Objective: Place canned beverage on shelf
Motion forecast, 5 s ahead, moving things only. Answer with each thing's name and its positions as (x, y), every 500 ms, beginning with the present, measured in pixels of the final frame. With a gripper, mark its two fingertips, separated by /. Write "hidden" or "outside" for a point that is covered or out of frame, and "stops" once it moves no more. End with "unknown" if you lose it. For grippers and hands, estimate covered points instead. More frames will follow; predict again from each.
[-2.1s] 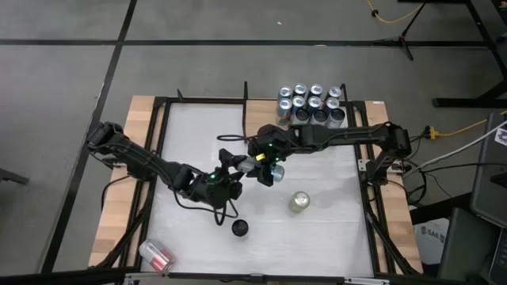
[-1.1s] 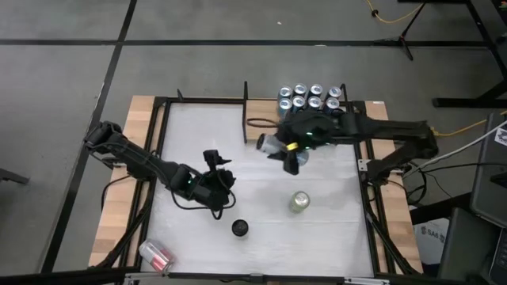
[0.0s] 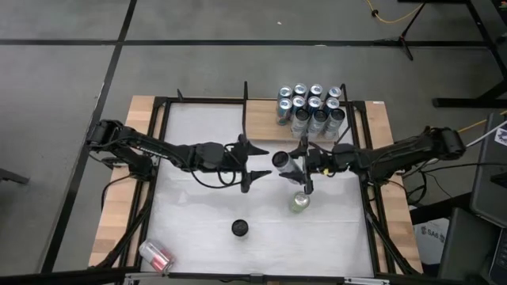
silver can with black top: (288, 168) (283, 165) (272, 165) (271, 166) (271, 166) (271, 163) (277, 146) (284, 125) stops
robot's left gripper: (269, 154)/(271, 171) (272, 151)/(273, 168) (272, 150)/(273, 168) (272, 150)/(273, 167) (272, 152)/(273, 166) (271, 150)/(273, 163) (272, 130)/(276, 142) (288, 114)/(292, 125) (288, 110)/(293, 121) stops
robot's right gripper: (279, 172)/(278, 158) (274, 170)/(274, 156) (263, 170)/(262, 155) (262, 171)/(262, 156) (262, 172)/(262, 155) (267, 174)/(268, 151) (297, 173)/(298, 151) stops

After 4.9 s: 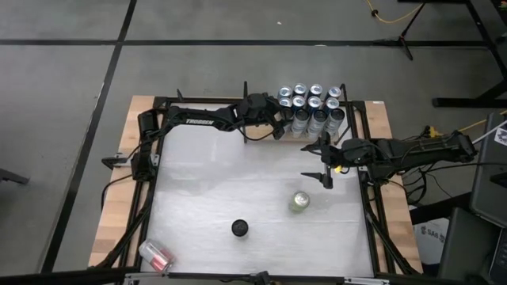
robot's left gripper: (287, 108)/(293, 119) (287, 108)/(293, 119) (287, 107)/(293, 120) (286, 106)/(293, 121) (287, 107)/(294, 122) (287, 108)/(294, 125) (277, 122)/(282, 141) (256, 164)/(260, 181) (206, 205)/(218, 217) (165, 247)/(186, 250) (141, 261)/(162, 269)

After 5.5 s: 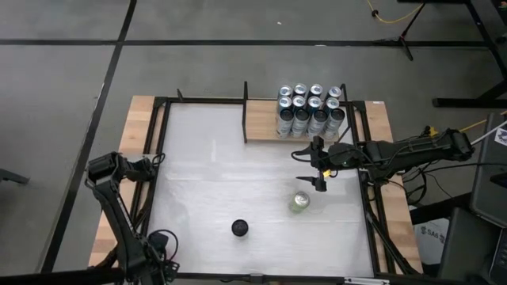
red and silver can: hidden hidden (157, 256) (157, 256) (157, 256) hidden hidden hidden hidden (165, 248) (175, 242)
robot's left gripper: (140, 262)/(160, 269) (144, 247)/(164, 254) (140, 247)/(156, 260) (135, 248)/(149, 263) (141, 245)/(156, 259) (156, 229)/(168, 244) (160, 228)/(169, 246) (159, 233)/(166, 252) (161, 230)/(168, 247) (168, 233)/(175, 247) (182, 230)/(187, 244)

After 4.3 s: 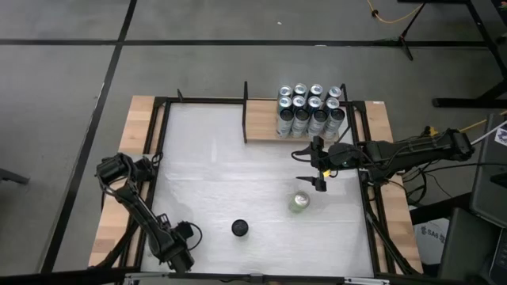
red and silver can: (162, 250) (170, 245) (183, 236) (204, 210) (224, 183) (252, 164) (269, 155) (268, 160) (268, 165) stops
robot's left gripper: (165, 234)/(170, 248) (176, 232)/(181, 246) (190, 227)/(195, 240) (197, 204)/(205, 217) (221, 175)/(230, 187) (256, 157)/(264, 169) (279, 142)/(285, 159) (281, 146)/(282, 168) (275, 151)/(274, 175) stops
robot's right gripper: (296, 177)/(296, 155) (296, 177)/(296, 155) (296, 177)/(296, 155) (296, 177)/(296, 155) (296, 177)/(296, 155) (292, 175)/(293, 154) (288, 171)/(287, 151) (297, 168)/(288, 154) (304, 154)/(288, 146) (302, 154)/(280, 150) (299, 155)/(278, 151)

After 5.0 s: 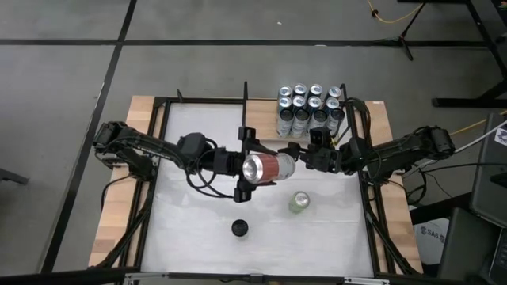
red and silver can: (269, 167) (274, 163) (279, 157) stops
robot's left gripper: (276, 154)/(274, 178) (279, 150)/(276, 174) (287, 144)/(285, 166) (290, 143)/(288, 165) (290, 144)/(288, 165) (289, 151)/(284, 172) (289, 147)/(285, 172) (291, 145)/(286, 170) (291, 143)/(287, 169) (291, 134)/(291, 163) (292, 137)/(290, 166)

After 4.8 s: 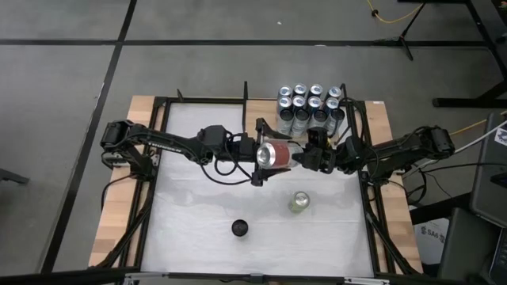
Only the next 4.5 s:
red and silver can: (280, 154) (278, 158) (277, 162) (270, 168) (270, 166) (283, 163) (299, 164) hidden hidden hidden
robot's left gripper: (292, 137)/(290, 166) (290, 137)/(289, 166) (278, 138)/(276, 166) (253, 132)/(256, 156) (246, 135)/(249, 158) stops
robot's right gripper: (291, 157)/(277, 152) (292, 158)/(278, 152) (293, 160)/(278, 154) (278, 167)/(269, 161) (267, 170)/(270, 162) (279, 166)/(287, 157) (298, 168)/(307, 156) (304, 172)/(312, 159) stops

